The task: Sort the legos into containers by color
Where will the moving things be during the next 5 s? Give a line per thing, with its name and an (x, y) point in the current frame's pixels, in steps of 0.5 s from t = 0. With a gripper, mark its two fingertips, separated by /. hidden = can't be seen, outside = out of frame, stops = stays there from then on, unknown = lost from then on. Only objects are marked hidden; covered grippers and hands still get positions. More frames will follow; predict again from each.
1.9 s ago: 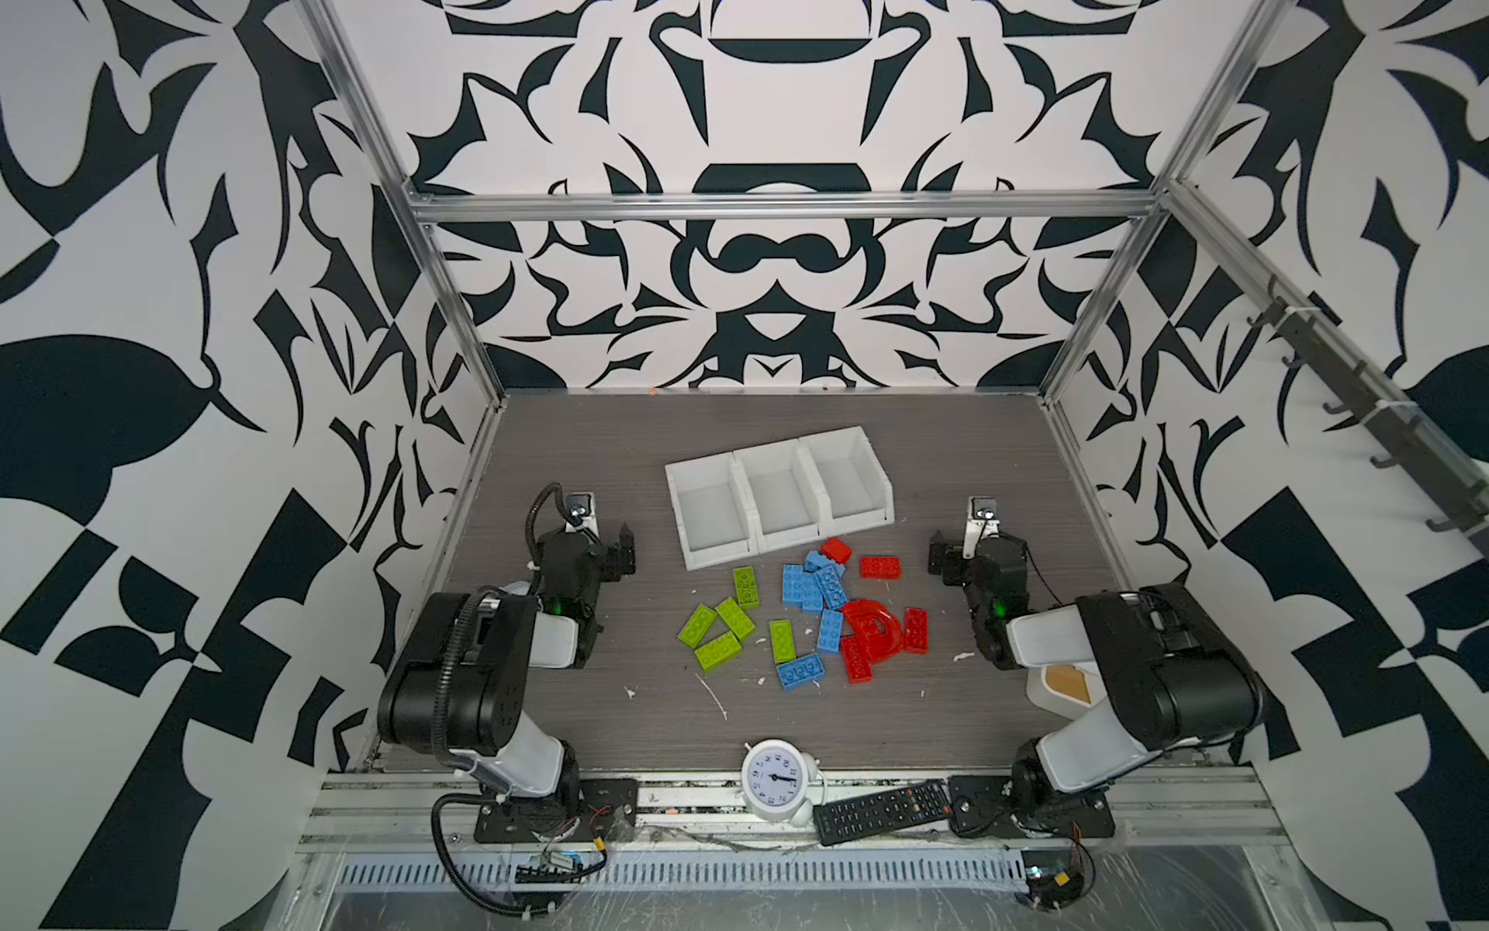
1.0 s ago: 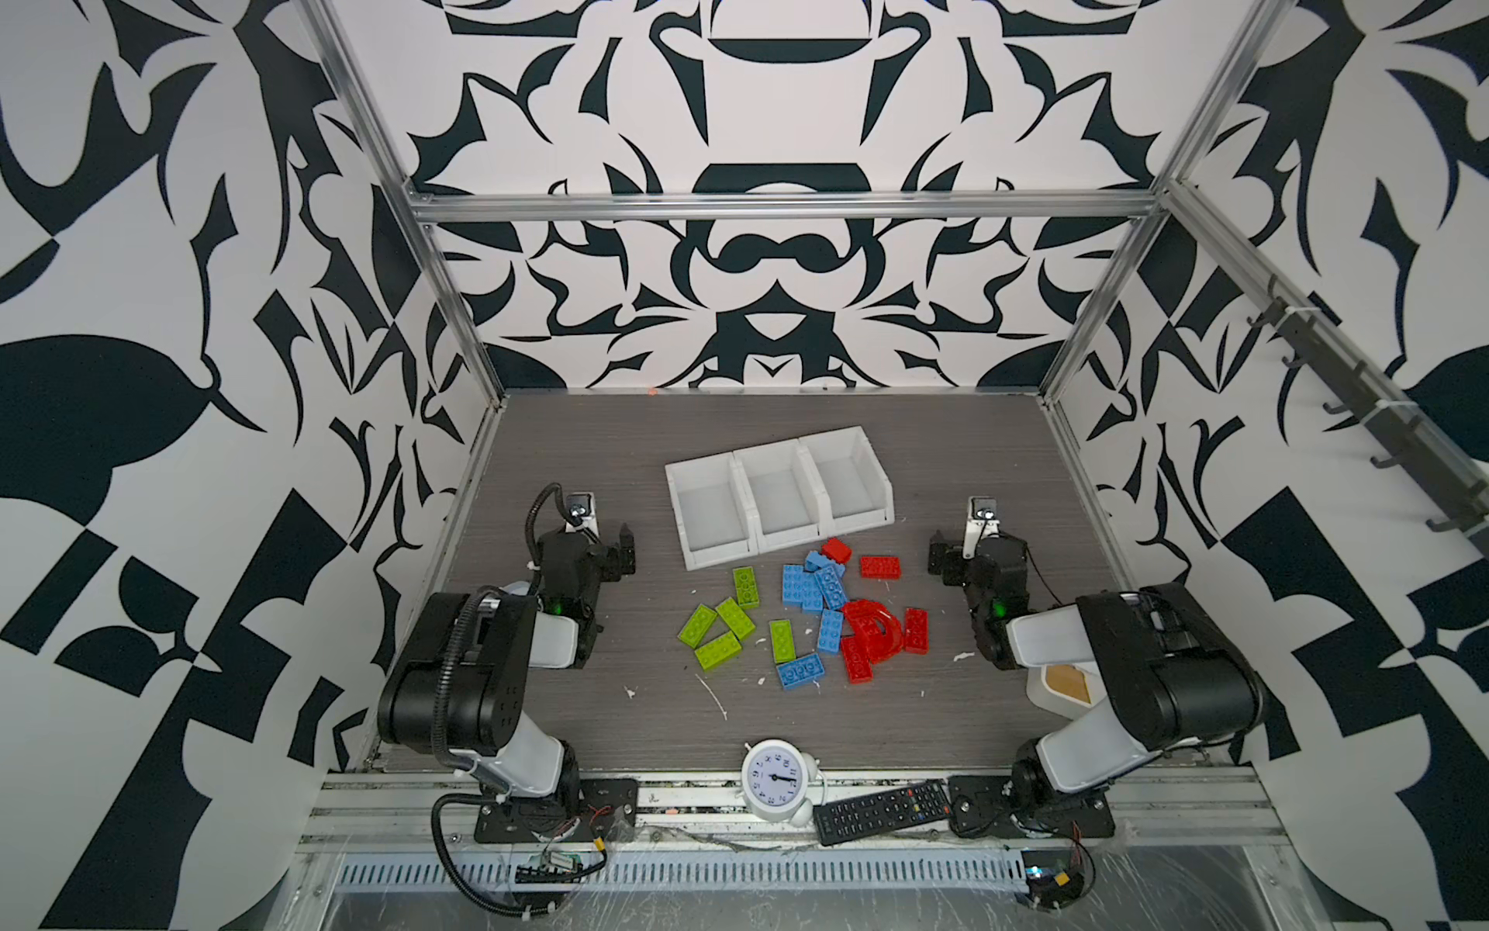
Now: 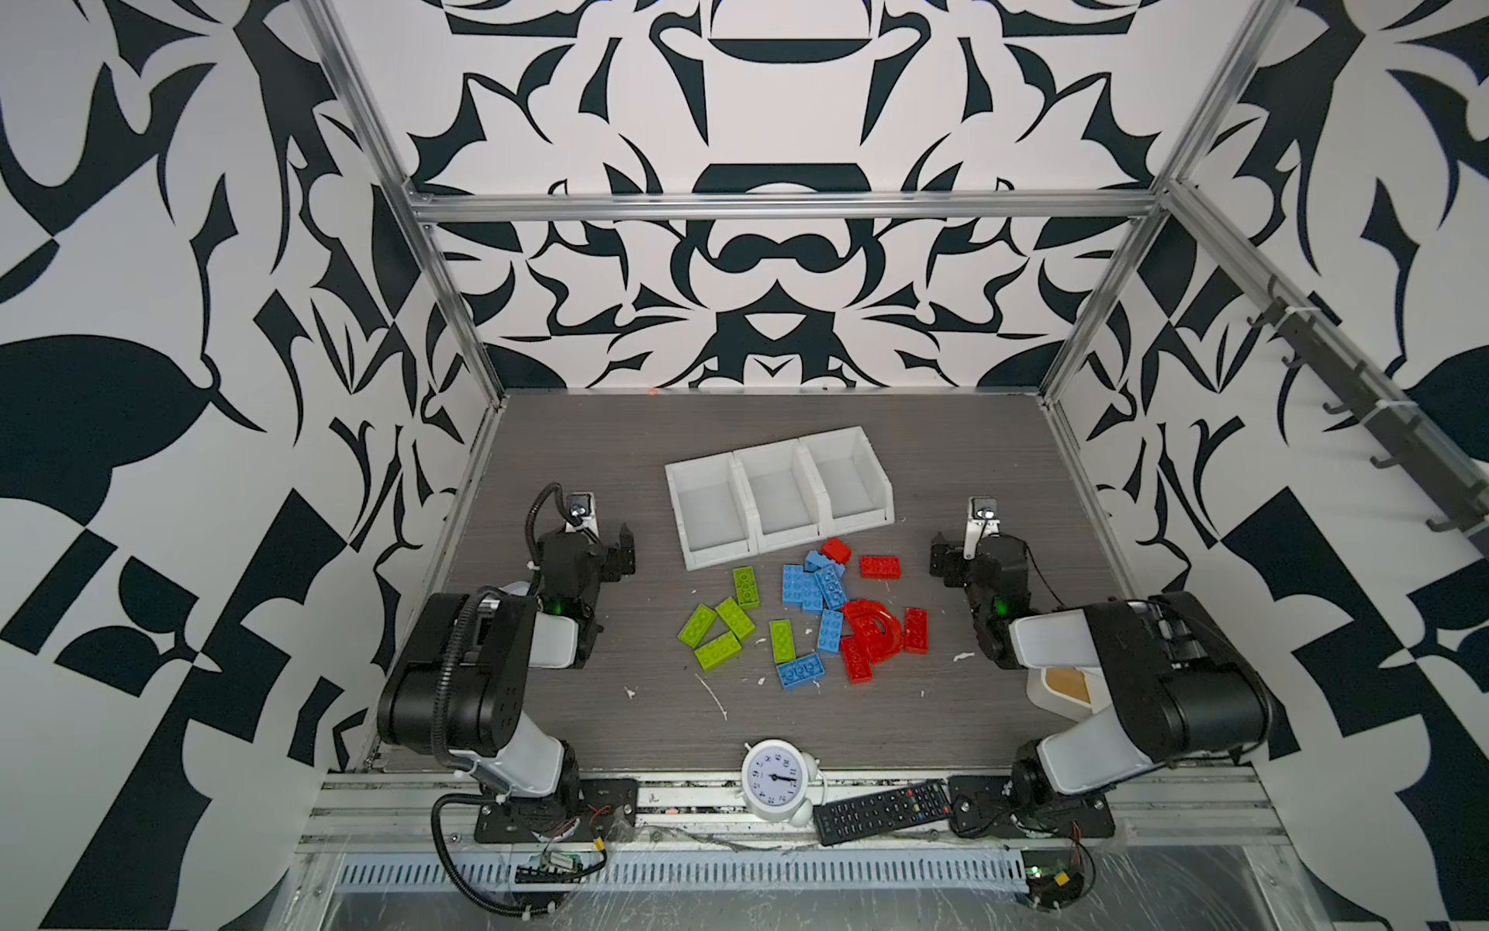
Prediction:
robot's left gripper: (565, 528)/(623, 526) (598, 489)/(658, 490) (641, 543)/(695, 550) (638, 542)/(693, 548) stops
robot's right gripper: (941, 535)/(998, 536) (872, 530)/(907, 521) (820, 589)/(849, 573) (817, 592)/(843, 578) (817, 584)/(835, 575) (822, 572)/(841, 563) (827, 539)/(846, 531) (786, 501)/(804, 495) (754, 497)/(772, 490) (760, 493)/(779, 486) (769, 483)/(788, 476)

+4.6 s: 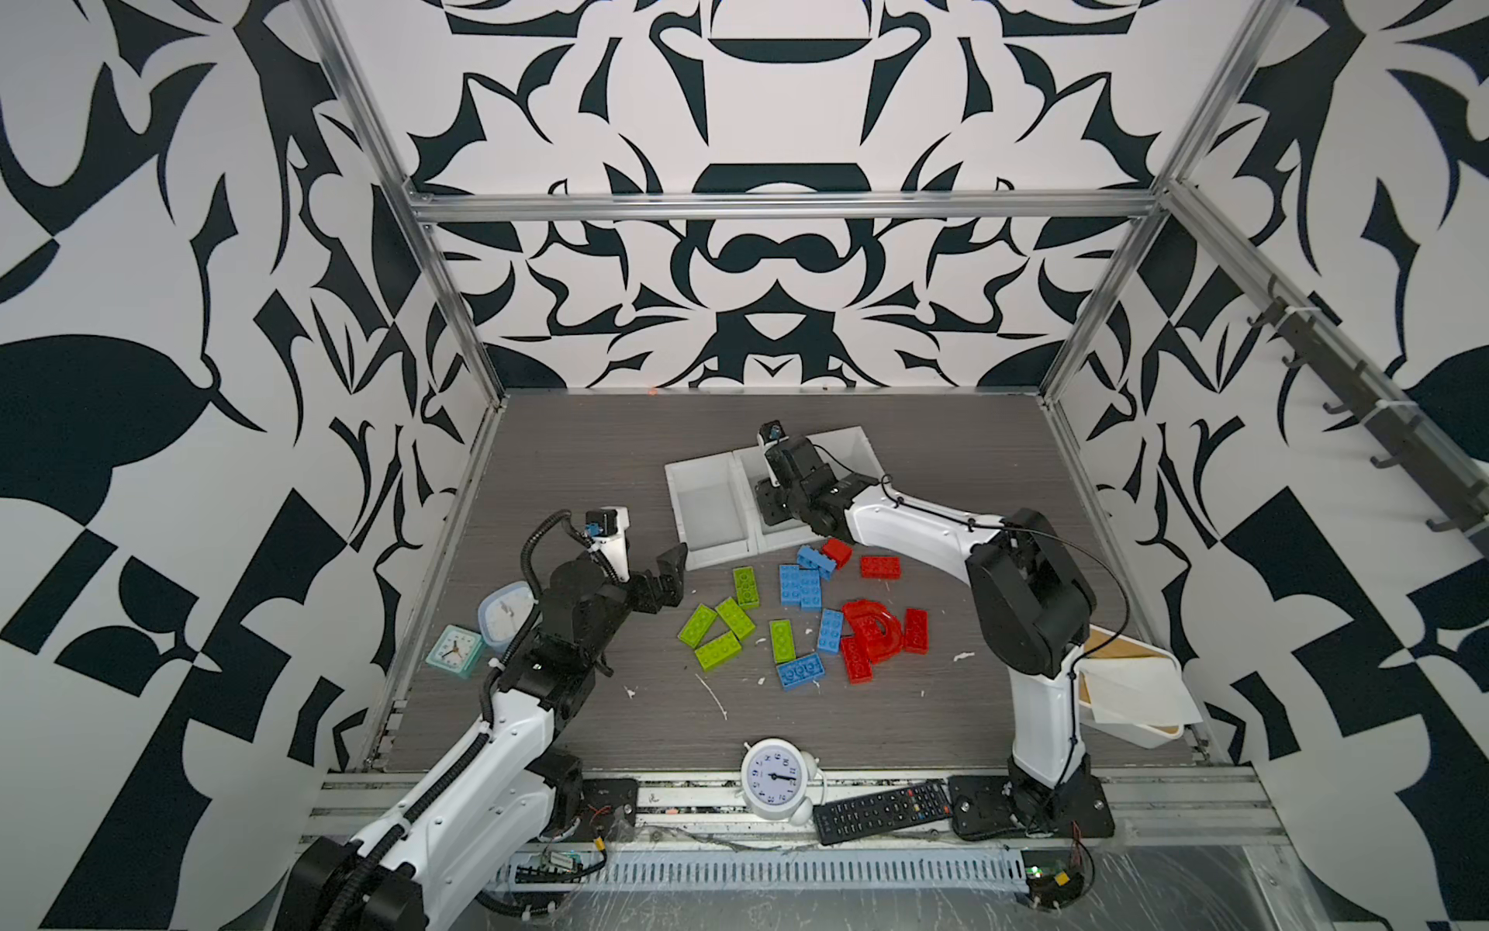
robot's right gripper: (762, 491)/(781, 485) (771, 481)/(791, 475) (766, 486)/(798, 475) (816, 553)/(846, 539) (787, 661)/(805, 630) (796, 690)/(810, 651) (796, 695)/(807, 656) (791, 687)/(801, 648) (786, 692)/(795, 651) (785, 687)/(791, 657) (788, 686)/(793, 666)

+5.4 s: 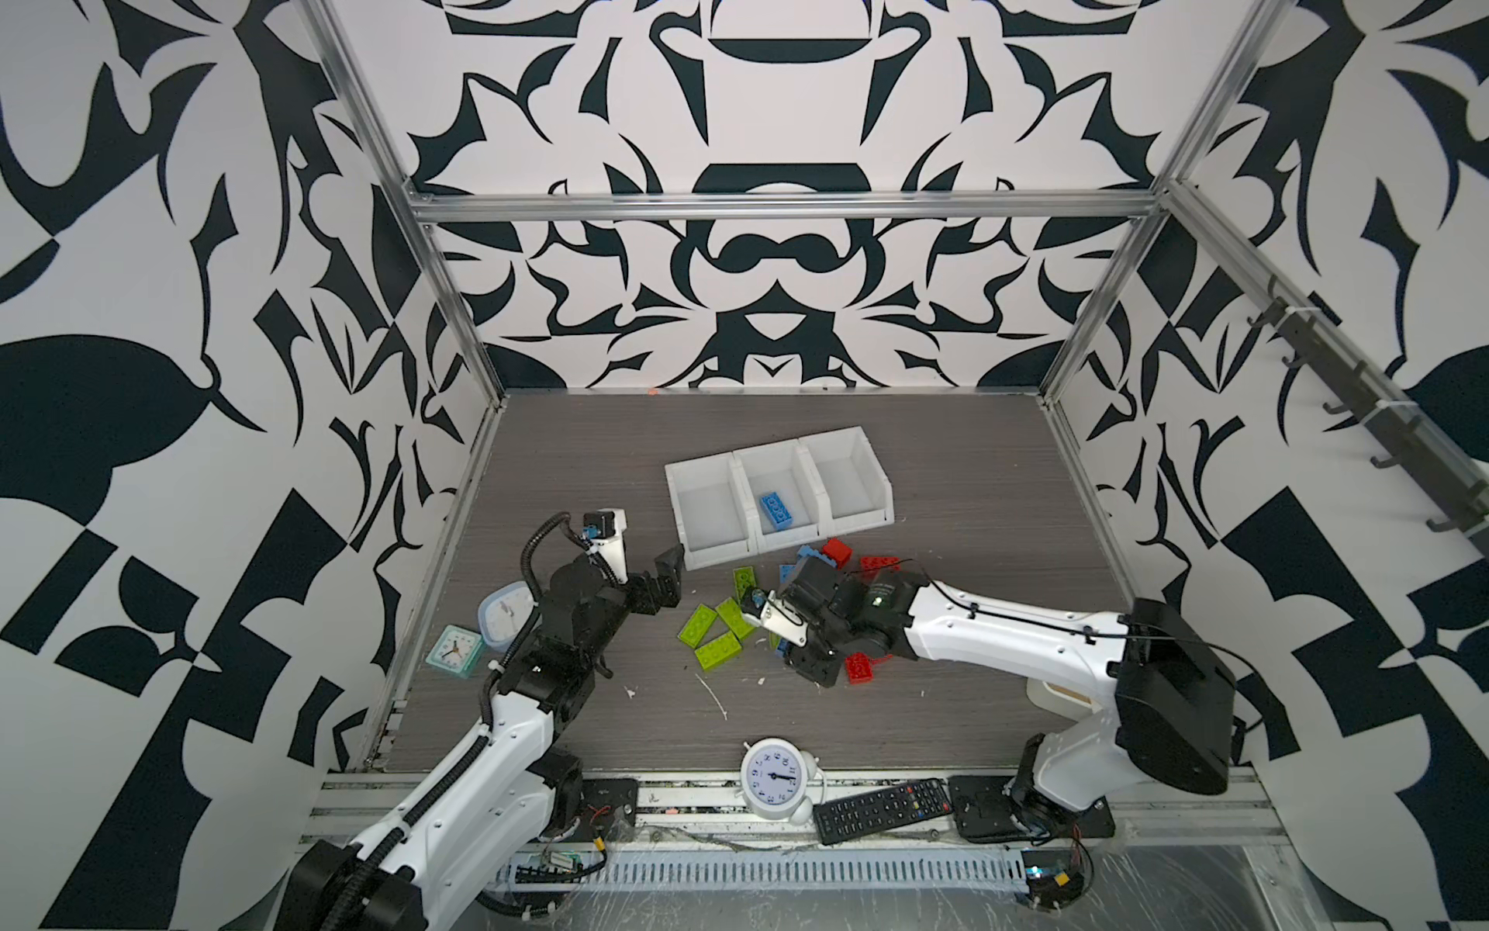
blue lego brick: (803, 652) hidden hidden hidden hidden (796, 510) stops
robot's right gripper: (790, 660)/(798, 641) (781, 529)/(797, 519) (775, 499)/(792, 492) (778, 494)/(795, 487) (775, 498)/(807, 484) (805, 510)/(839, 495) (874, 557)/(922, 549) (863, 565)/(911, 559) (858, 572)/(906, 566) (859, 567)/(896, 563) (869, 566)/(906, 562)

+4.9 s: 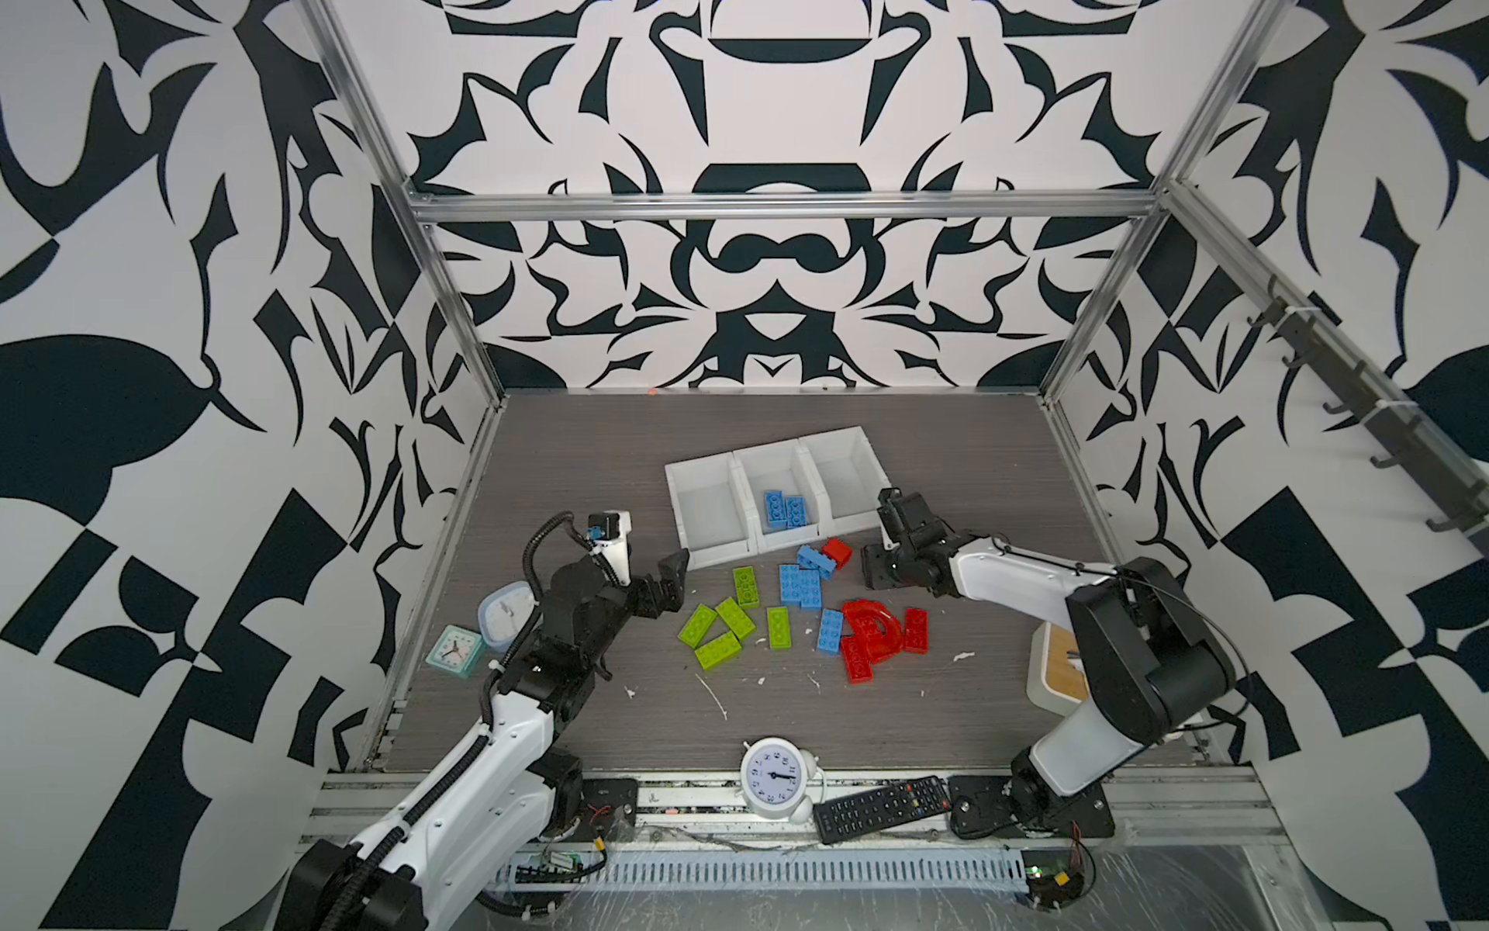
robot's right gripper: (865, 568)/(901, 564) (879, 527)/(916, 522) (854, 479)/(887, 471) (841, 476)/(872, 468) (834, 481)/(868, 473) (848, 490)/(877, 483) (841, 584)/(868, 573) (845, 626)/(873, 609) (844, 629)/(873, 614) (845, 632)/(873, 621) (849, 619)/(877, 611)

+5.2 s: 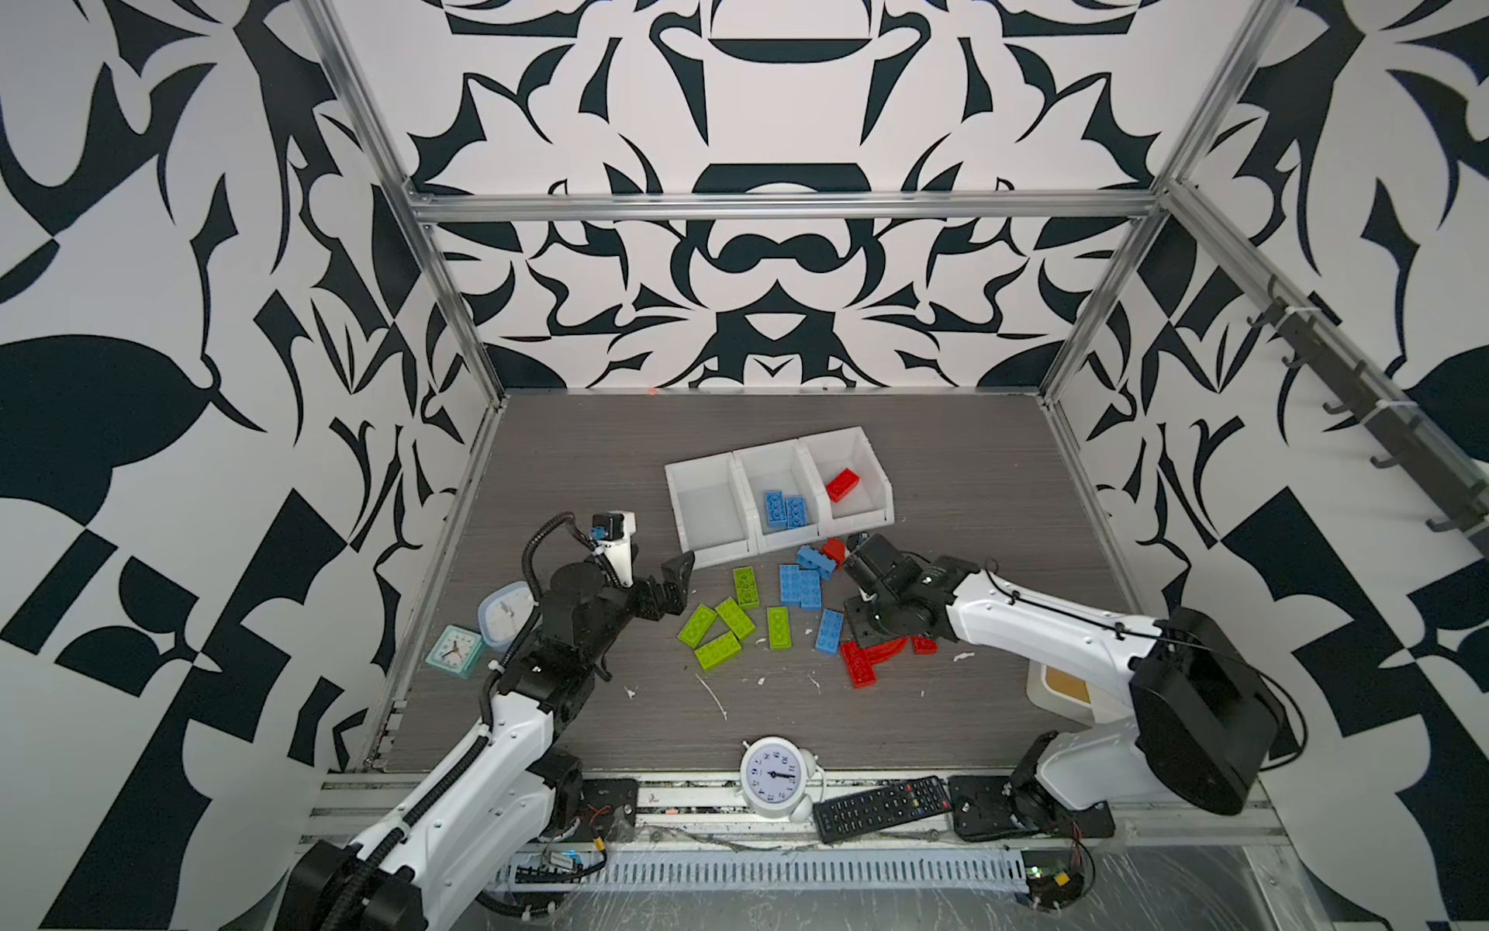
red arch lego piece: (875, 631) (875, 629) (876, 613) (869, 577) (854, 524) (839, 471) stops
robot's right gripper: (852, 626)/(880, 617) (850, 631)/(875, 623) (853, 625)/(872, 620) (865, 562)/(883, 558) (839, 473)/(854, 469) (824, 466)/(838, 463) (819, 470)/(846, 464) (852, 499)/(881, 493) (851, 615)/(884, 601) (843, 652)/(875, 637) (837, 655)/(866, 641)

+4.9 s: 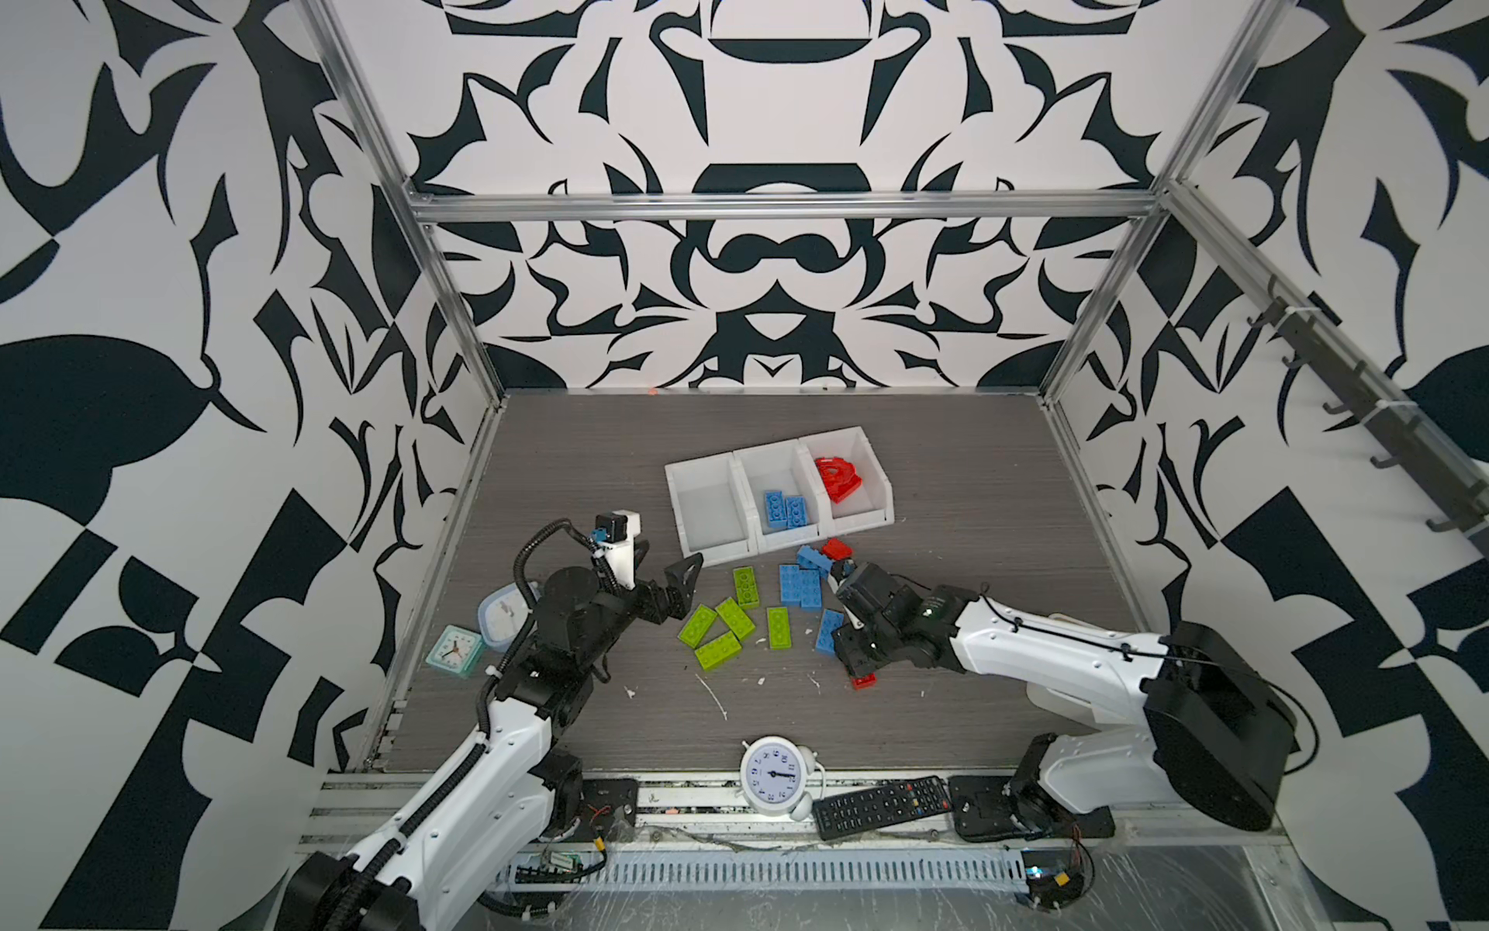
red lego brick: (856, 663) (856, 663) hidden hidden (872, 517) (863, 481) (859, 469) (857, 490) (861, 503) stops
robot's right gripper: (837, 652)/(867, 639) (843, 663)/(868, 651) (850, 655)/(868, 647) (863, 618)/(881, 613) (862, 521)/(879, 517) (846, 472)/(861, 468) (846, 466)/(860, 463) (841, 464)/(866, 459) (870, 488)/(900, 485) (903, 580)/(939, 579) (897, 617)/(933, 617)

